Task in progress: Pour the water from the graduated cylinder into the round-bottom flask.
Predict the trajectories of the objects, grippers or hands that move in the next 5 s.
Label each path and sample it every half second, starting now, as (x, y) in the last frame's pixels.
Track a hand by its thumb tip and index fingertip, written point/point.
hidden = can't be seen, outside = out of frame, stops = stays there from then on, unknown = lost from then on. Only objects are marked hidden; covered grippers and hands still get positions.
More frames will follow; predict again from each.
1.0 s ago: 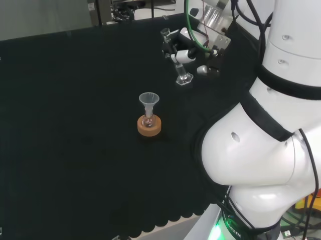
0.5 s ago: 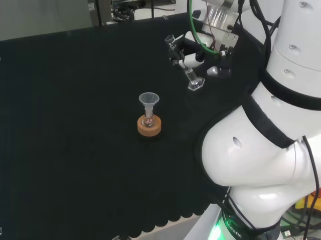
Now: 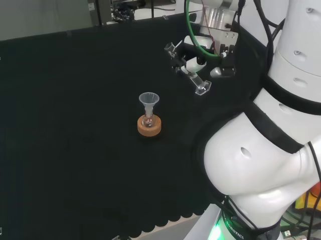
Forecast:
clear glass graduated cylinder: (187, 69) (176, 84) (183, 90) (195, 94) (194, 94) (189, 93) (188, 94) (186, 91) (185, 89) (185, 87) (185, 85)
white and black robot hand: (183, 69)/(176, 69) (173, 85)/(166, 87) (180, 91)/(173, 94) (191, 95)/(184, 98) (189, 95)/(183, 99) (184, 95)/(178, 99) (181, 95)/(176, 101) (178, 95)/(174, 101) (177, 94)/(174, 100) (178, 92)/(175, 98) (178, 91)/(175, 97)

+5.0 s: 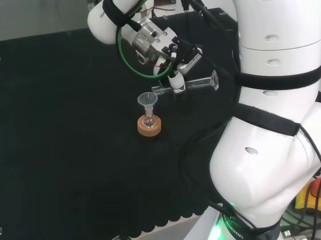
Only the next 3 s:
clear glass graduated cylinder: (185, 85) (185, 83) (184, 83) (183, 82) (182, 81) (181, 80) (179, 78)
white and black robot hand: (178, 91)/(175, 97) (177, 90)/(175, 95) (177, 90)/(175, 95) (175, 89)/(173, 95) (175, 87)/(172, 92) (174, 83)/(170, 87) (173, 79)/(168, 83)

